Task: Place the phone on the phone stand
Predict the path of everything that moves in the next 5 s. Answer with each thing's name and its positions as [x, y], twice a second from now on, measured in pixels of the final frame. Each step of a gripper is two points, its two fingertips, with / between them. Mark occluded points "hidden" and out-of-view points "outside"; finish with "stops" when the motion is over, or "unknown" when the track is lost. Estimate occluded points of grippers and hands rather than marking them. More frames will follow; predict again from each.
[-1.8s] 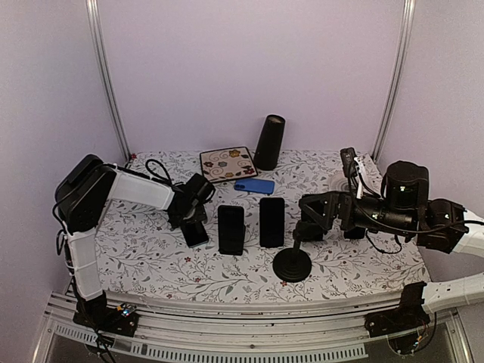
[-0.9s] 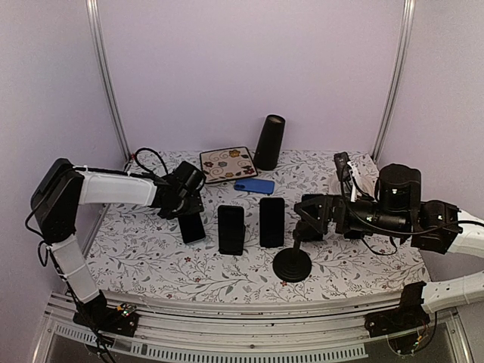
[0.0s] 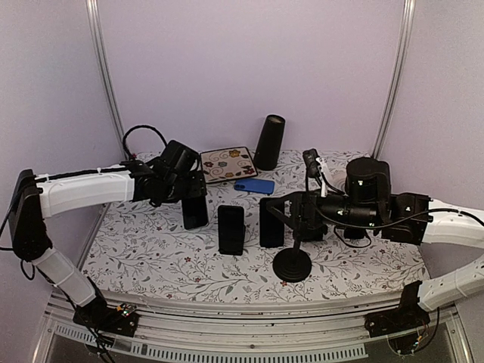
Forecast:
black phone: [194, 209] [204, 195] [216, 191] [229, 186] [235, 185] [245, 182] [261, 181] [274, 194] [280, 205] [286, 211] [290, 212]
robot's left gripper: [182, 189]/[204, 185] [194, 173]/[216, 169] [206, 170]/[229, 166] [221, 163]/[243, 159] [225, 163]/[248, 159] [216, 159]/[243, 152] [211, 162]/[231, 158] [232, 172]/[242, 174] [264, 192]/[269, 198] [284, 197]/[286, 202] [294, 200]/[295, 202]
robot's right gripper: [268, 205]/[290, 201] [248, 196]/[271, 193] [232, 198]/[255, 195] [231, 189]/[243, 189] [236, 186]/[238, 186] [245, 187]/[247, 187] [263, 184]/[265, 184] [279, 200]/[280, 200] [287, 211]/[288, 210] [294, 218]/[294, 217] [296, 218]/[295, 216]

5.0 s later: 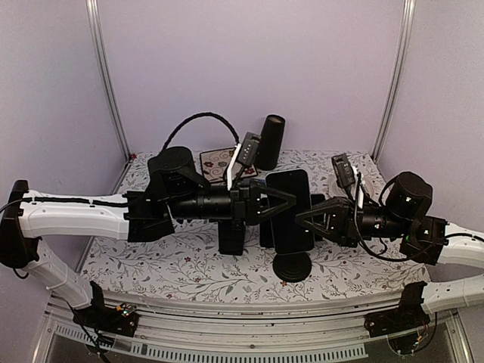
black phone: [290, 212] [289, 213] [283, 214] [280, 213] [280, 214] [281, 216] [299, 219] [317, 222] [316, 226] [316, 231] [315, 233]
black phone stand with round base: [297, 253] [297, 253] [297, 253] [297, 253] [298, 253] [297, 253] [292, 259] [287, 265] [285, 268] stops
robot's left gripper: [294, 199]/[295, 201] [293, 202]/[293, 202] [285, 199]/[285, 200] [284, 199]/[284, 200] [283, 203]/[284, 204] [284, 204]/[284, 204] [301, 207]/[301, 208] [321, 212]/[322, 213] [327, 220]/[327, 221] [325, 218]/[325, 219] [318, 221]/[318, 222]
robot's right gripper: [296, 218]/[295, 216] [300, 218]/[300, 206] [328, 199]/[341, 195] [324, 221]/[343, 219] [322, 228]/[334, 225] [322, 229]/[328, 227] [318, 230]/[321, 229] [312, 233]/[314, 232] stops

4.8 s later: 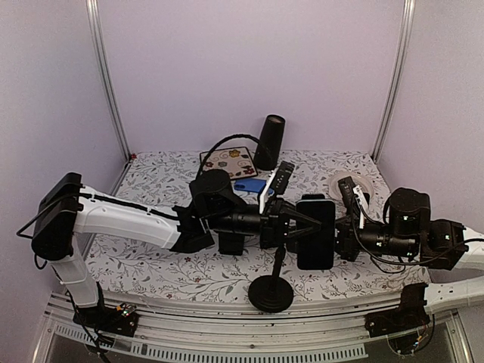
black phone: [315, 234] [313, 232] [311, 229] [309, 228] [306, 226] [305, 226] [302, 227] [295, 220] [292, 229] [278, 236] [249, 231]
black phone stand with round base: [284, 271] [287, 267] [290, 264] [290, 263] [289, 262] [288, 262] [286, 261] [282, 255] [279, 259] [266, 264] [239, 260]
robot's left gripper: [319, 223]/[319, 224] [315, 219]/[315, 220] [313, 216]/[313, 217] [306, 211]/[307, 212] [303, 211]/[304, 212] [306, 215]/[307, 215] [303, 217]/[304, 218] [295, 209]/[296, 209] [296, 219]/[297, 220] [284, 225]/[285, 226] [249, 226]/[250, 227]
robot's right gripper: [312, 232]/[313, 231] [318, 229]/[320, 228] [322, 228]/[323, 227] [320, 225]/[322, 225] [317, 225]/[319, 224] [318, 229]/[324, 226] [316, 232]/[322, 228] [306, 218]/[311, 213] [314, 210]/[329, 201] stops

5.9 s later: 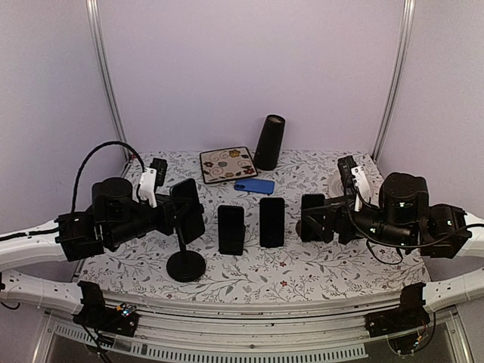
black phone: [188, 211] [180, 196] [175, 183] [172, 187] [169, 191] stops
black phone stand with round base: [185, 244] [178, 227] [174, 213] stops
robot's left gripper: [188, 201]/[189, 201] [174, 186]/[175, 186] [175, 174]/[176, 174] [175, 179]/[176, 180] [163, 174]/[167, 177] [160, 173]/[171, 179] [145, 161]/[162, 165] [114, 154]/[135, 145] [105, 186]/[125, 172] [104, 203]/[125, 190] [95, 198]/[119, 186]
robot's right gripper: [302, 213]/[324, 203] [298, 215]/[321, 204] [299, 212]/[321, 200] [297, 214]/[319, 202] [291, 219]/[313, 206] [291, 219]/[314, 206] [293, 214]/[319, 201] [320, 190]/[345, 187] [366, 172]/[390, 182] [391, 181]/[413, 196] [398, 188]/[420, 201]

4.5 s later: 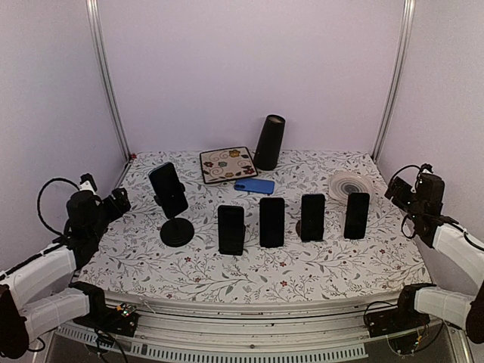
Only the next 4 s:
robot's left gripper: [104, 203]/[125, 190] [94, 198]/[118, 186] [93, 204]/[118, 194] [94, 196]/[120, 190] [100, 201]/[126, 198] [104, 193]/[130, 191] [106, 187]/[132, 185] stops
robot's right gripper: [392, 182]/[413, 197] [398, 188]/[420, 202] [394, 188]/[417, 200] [388, 187]/[411, 195] [382, 188]/[406, 193] [379, 184]/[404, 188] [378, 184]/[402, 188] [374, 183]/[398, 186] [371, 184]/[396, 186]

